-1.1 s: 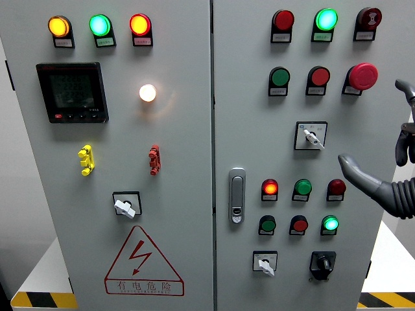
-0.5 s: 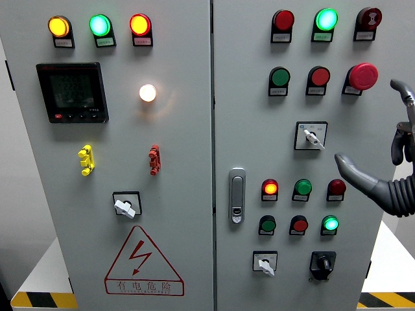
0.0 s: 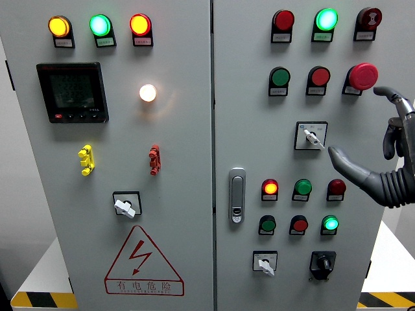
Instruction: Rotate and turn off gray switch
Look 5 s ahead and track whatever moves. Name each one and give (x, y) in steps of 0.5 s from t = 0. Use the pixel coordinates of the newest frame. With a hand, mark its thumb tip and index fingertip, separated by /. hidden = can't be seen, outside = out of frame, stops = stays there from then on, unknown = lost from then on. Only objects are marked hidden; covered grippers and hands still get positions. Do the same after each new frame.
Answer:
gray robot hand: (331, 149)/(375, 90) (328, 147)/(361, 126) (314, 146)/(346, 142) (305, 147)/(335, 144) (298, 148)/(327, 144) (293, 149)/(324, 145) (292, 149)/(322, 146) (292, 148)/(322, 146) (294, 144)/(321, 145) (299, 139)/(320, 146) (303, 136)/(320, 147)

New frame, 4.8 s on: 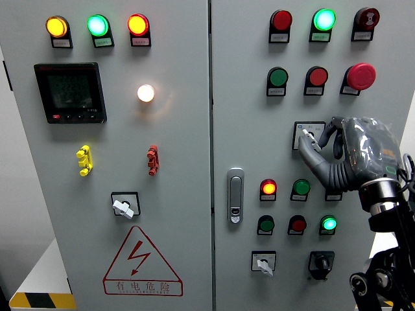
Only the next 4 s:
gray robot hand: (302, 137)/(320, 146) (305, 135)/(320, 148) (309, 132)/(320, 148) (320, 129)/(328, 143) (323, 131)/(336, 137) (318, 143)/(345, 127) (320, 158)/(358, 116) (324, 169)/(372, 107) (324, 176)/(379, 101)

